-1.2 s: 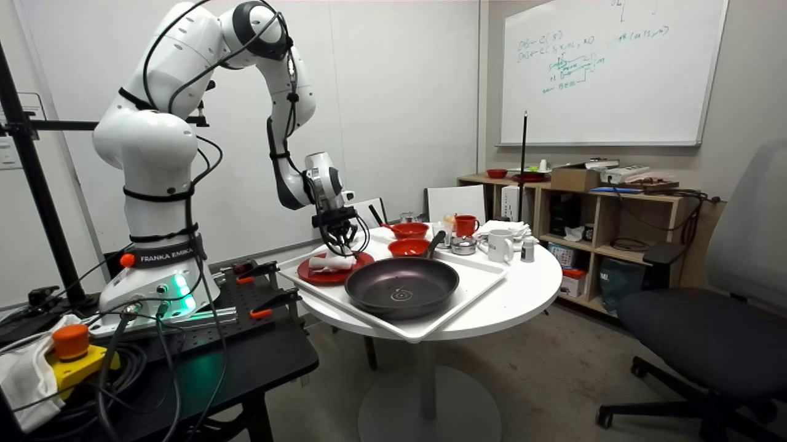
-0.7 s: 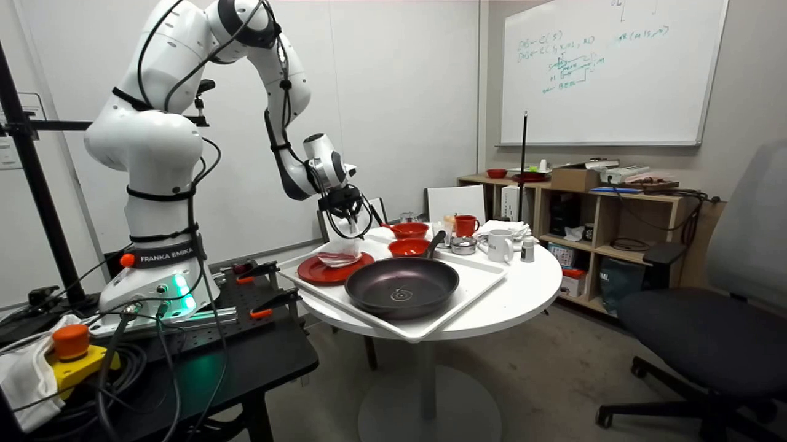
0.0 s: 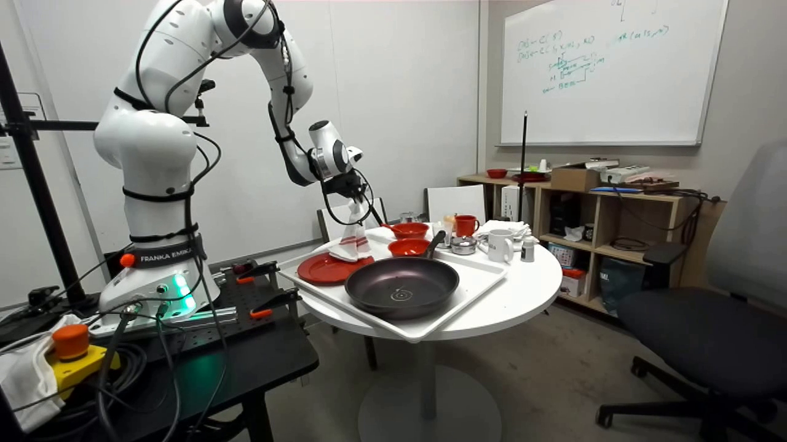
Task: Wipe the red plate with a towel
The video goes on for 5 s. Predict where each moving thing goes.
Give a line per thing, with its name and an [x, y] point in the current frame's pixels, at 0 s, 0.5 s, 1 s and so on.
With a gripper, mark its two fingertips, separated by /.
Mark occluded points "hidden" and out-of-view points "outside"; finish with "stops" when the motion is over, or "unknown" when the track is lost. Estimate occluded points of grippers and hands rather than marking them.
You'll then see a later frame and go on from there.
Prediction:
white towel with red stripes: [350, 241] [356, 237] [363, 235] [369, 232] [374, 227] [375, 220] [377, 219] [374, 230] [371, 239] [369, 243] [368, 244]
gripper: [359, 203]/[358, 203] [370, 202]/[368, 202] [378, 205]/[377, 205] [382, 203]/[380, 203] [378, 194]/[376, 194] [378, 182]/[377, 182] [379, 182]/[377, 182] [369, 212]/[368, 212] [360, 228]/[358, 228] [367, 236]/[366, 235] [367, 251]/[365, 251]

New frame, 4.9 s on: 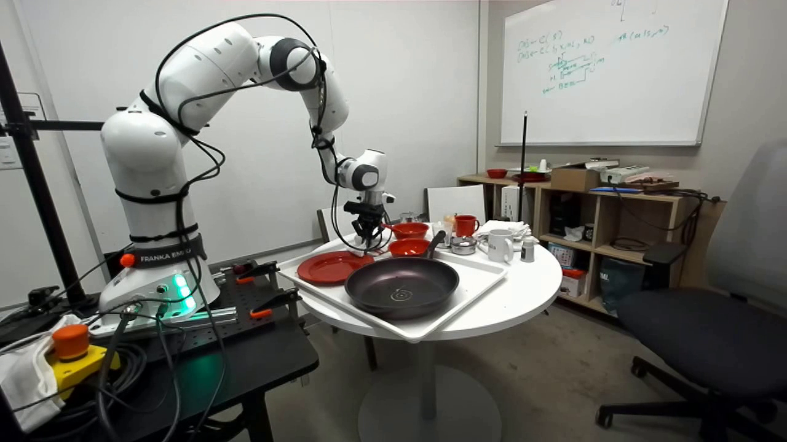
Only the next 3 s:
gripper: [367, 248]/[366, 248] [369, 250]/[367, 250] [373, 249]/[362, 248] [375, 237]/[355, 236] [377, 217]/[358, 216] [368, 218]/[348, 217] [362, 221]/[342, 220]

